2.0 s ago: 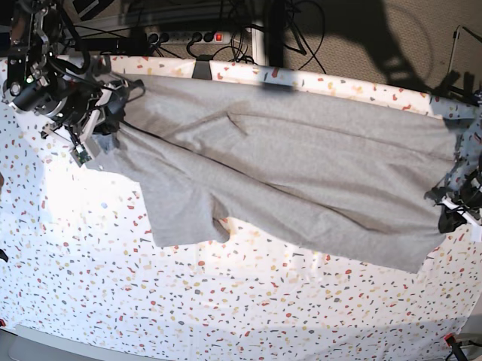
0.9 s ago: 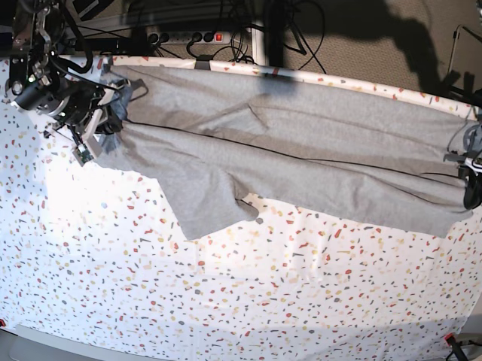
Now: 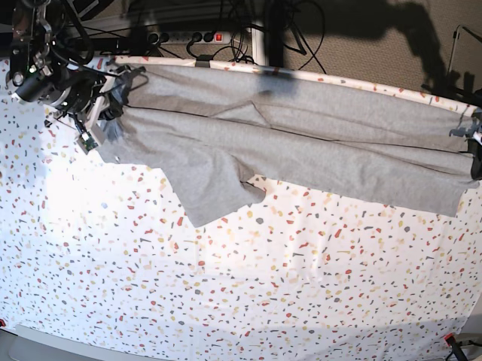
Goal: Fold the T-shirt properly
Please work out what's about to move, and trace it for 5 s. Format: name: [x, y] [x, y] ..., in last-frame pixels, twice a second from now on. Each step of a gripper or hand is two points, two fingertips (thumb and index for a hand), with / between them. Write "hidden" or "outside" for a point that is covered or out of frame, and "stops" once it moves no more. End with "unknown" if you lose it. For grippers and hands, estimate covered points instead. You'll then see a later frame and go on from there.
grey T-shirt: [282, 140] [282, 140] [282, 140] [282, 140] [283, 140] [289, 144] [299, 149] stops
human hand: outside [2, 178]/[22, 194] [6, 198]/[37, 219] [13, 197]/[50, 215] [9, 182]/[36, 195] [4, 183]/[6, 199] [4, 156]/[7, 172] outside outside outside [0, 167]/[11, 176]
robot's left gripper: [476, 176]/[475, 176] outside/[474, 182] [457, 220]/[441, 218] [477, 221]/[463, 222] [451, 207]/[442, 207] outside outside outside outside outside outside/[479, 175]
robot's right gripper: [123, 120]/[122, 121] [133, 137]/[114, 151] [132, 132]/[113, 147] [132, 131]/[113, 146] [130, 128]/[112, 142] [130, 128]/[112, 143] [131, 129]/[112, 143] [134, 133]/[115, 147] [144, 134]/[125, 147] [142, 163]/[122, 176] [142, 198]/[124, 206]

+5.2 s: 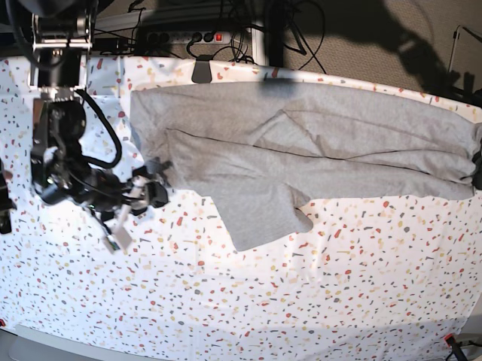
human hand: [0, 167]/[11, 176] outside [0, 215]/[6, 219] [0, 214]/[5, 219] [0, 214]/[4, 218] [0, 214]/[4, 217] [0, 214]/[4, 217] [0, 213]/[4, 216] [1, 192]/[16, 197] [3, 172]/[29, 178] outside
robot's left gripper: [478, 178]/[471, 185] [470, 215]/[460, 220] [471, 218]/[462, 223] [471, 218]/[462, 223] [471, 218]/[462, 223] [471, 218]/[462, 223] [471, 218]/[462, 223] [471, 218]/[462, 223] [470, 216]/[461, 221] outside/[480, 211] outside/[472, 174]
robot's right gripper: [167, 208]/[150, 218] [220, 245]/[202, 253] [237, 224]/[220, 232] [239, 220]/[236, 222] [242, 221]/[241, 221] [271, 216]/[270, 216] [308, 173]/[307, 174] [323, 116]/[322, 117] [332, 107]/[325, 121] [262, 160]/[246, 177] [248, 163]/[232, 178]

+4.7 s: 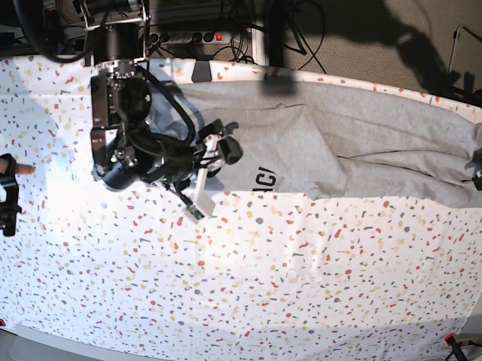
grey T-shirt: [305, 142] [305, 142] [305, 142] [307, 144] [309, 145] [311, 146] [312, 146] [312, 147] [310, 150] [283, 154] [276, 154]
human hand: [3, 164]/[34, 170] outside outside [0, 150]/[25, 157] [2, 148]/[30, 151] [3, 138]/[45, 155] [5, 147]/[42, 161] [6, 156]/[37, 164] [6, 155]/[36, 164] [1, 159]/[24, 167] [0, 154]/[13, 158]
robot's left gripper: outside/[476, 188] [472, 169]/[461, 172] [457, 173]/[454, 174] outside [475, 171]/[464, 175] outside outside/[479, 181] outside/[479, 184] outside/[479, 184] [480, 179]/[471, 184] [467, 172]/[457, 177]
robot's right gripper: [247, 163]/[230, 178] [248, 163]/[231, 178] [245, 163]/[229, 178] [246, 165]/[229, 179] [246, 165]/[229, 179] [246, 165]/[229, 179] [242, 165]/[241, 165] [219, 145]/[218, 145] [203, 145]/[202, 145] [139, 154]/[138, 154] [135, 153]/[135, 154]

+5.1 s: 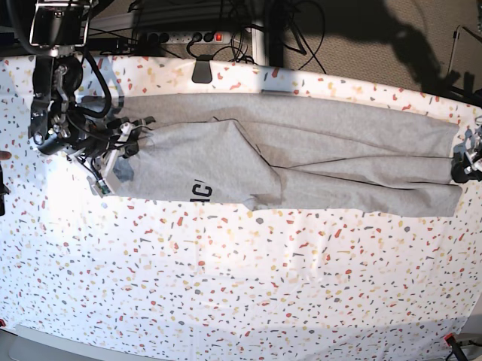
grey T-shirt: [276, 154] [276, 154] [284, 156] [292, 157] [300, 159] [284, 157] [261, 157] [252, 157] stops
robot's left gripper: [462, 172]/[453, 177] [440, 172]/[430, 177] [428, 167]/[425, 169] [442, 173]/[440, 173] [471, 186]/[469, 187] [410, 191]/[409, 192] [325, 180]/[324, 179] [249, 167]/[247, 167] [255, 218]/[236, 206] [307, 189]/[286, 177] [302, 189]/[280, 179]
robot's right gripper: [135, 153]/[135, 154] [135, 153]/[135, 154] [135, 153]/[135, 154] [132, 183]/[132, 183] [126, 187]/[125, 188] stops

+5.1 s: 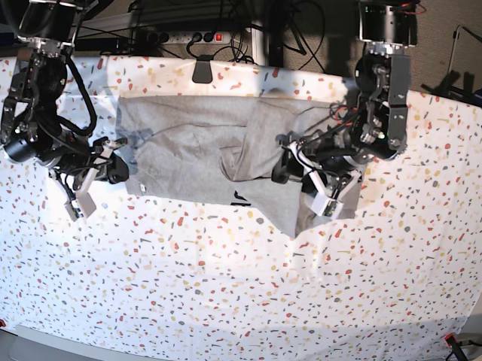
robot's left gripper: [298, 186]/[276, 176] [243, 221]/[220, 208] [267, 221]/[244, 207] [274, 185]/[251, 173] [251, 207]/[229, 199] [224, 243]/[202, 236] [307, 240]/[286, 234] [390, 242]/[370, 240] [424, 226]/[404, 223] [422, 216]/[403, 214] [420, 203]/[401, 200]
robot's right gripper: [129, 186]/[128, 186] [129, 186]/[128, 186] [129, 186]/[128, 186] [129, 186]/[128, 186] [129, 185]/[128, 186] [128, 184]/[128, 185] [126, 164]/[103, 178] [126, 167]/[106, 175] [163, 160]/[143, 166] [168, 162]/[166, 163] [149, 185]/[146, 186]

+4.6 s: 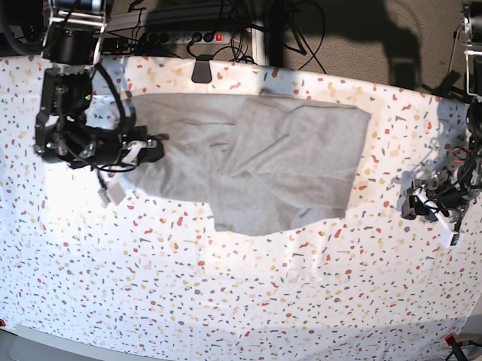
grey T-shirt: [251, 159] [255, 164] [270, 163] [301, 151] [319, 140] [322, 137] [322, 137] [296, 159] [239, 192] [235, 194] [234, 188]
robot's left gripper: [422, 215]/[403, 212] [419, 197]/[400, 194] [417, 181]/[398, 178] [417, 181]/[398, 178] [417, 181]/[398, 178] [397, 176]/[387, 174] [384, 181]/[384, 181] [377, 179]/[377, 179] [316, 143]/[315, 143] [256, 127]/[256, 126] [280, 145]/[280, 145]
robot's right gripper: [160, 166]/[158, 166] [161, 188]/[158, 190] [289, 186]/[286, 188] [343, 160]/[340, 162] [396, 113]/[385, 130] [358, 175]/[352, 181] [345, 157]/[344, 158] [296, 189]/[295, 189] [265, 235]/[264, 236] [249, 245]/[248, 245] [223, 205]/[222, 206]

